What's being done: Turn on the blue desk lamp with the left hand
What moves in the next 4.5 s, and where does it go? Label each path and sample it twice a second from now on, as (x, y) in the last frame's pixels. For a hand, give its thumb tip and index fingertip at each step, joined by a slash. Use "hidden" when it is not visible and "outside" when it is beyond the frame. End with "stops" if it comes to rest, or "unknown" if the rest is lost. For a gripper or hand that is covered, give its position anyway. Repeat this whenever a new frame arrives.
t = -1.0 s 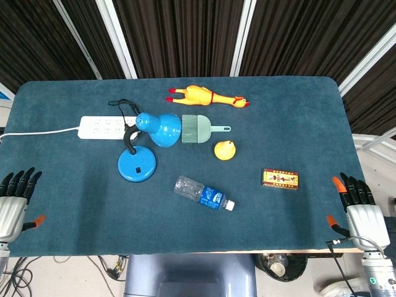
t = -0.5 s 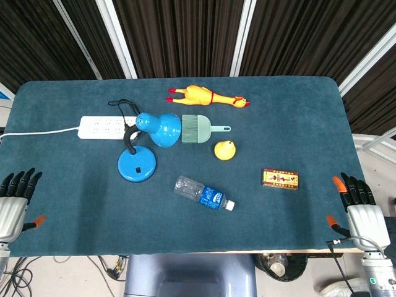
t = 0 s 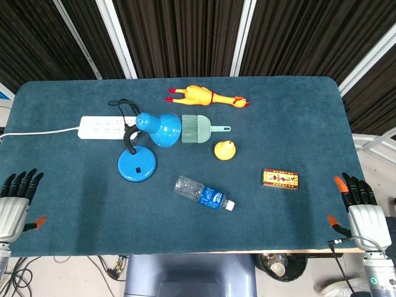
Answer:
left robot hand: (45, 217)/(43, 173) (56, 208)/(58, 165) (93, 195)/(102, 165) (114, 194)/(122, 169) (125, 193)/(135, 169) (131, 192)/(139, 169) (132, 192)/(140, 169) (130, 193)/(138, 169) (132, 193)/(139, 170) (127, 189)/(135, 157)

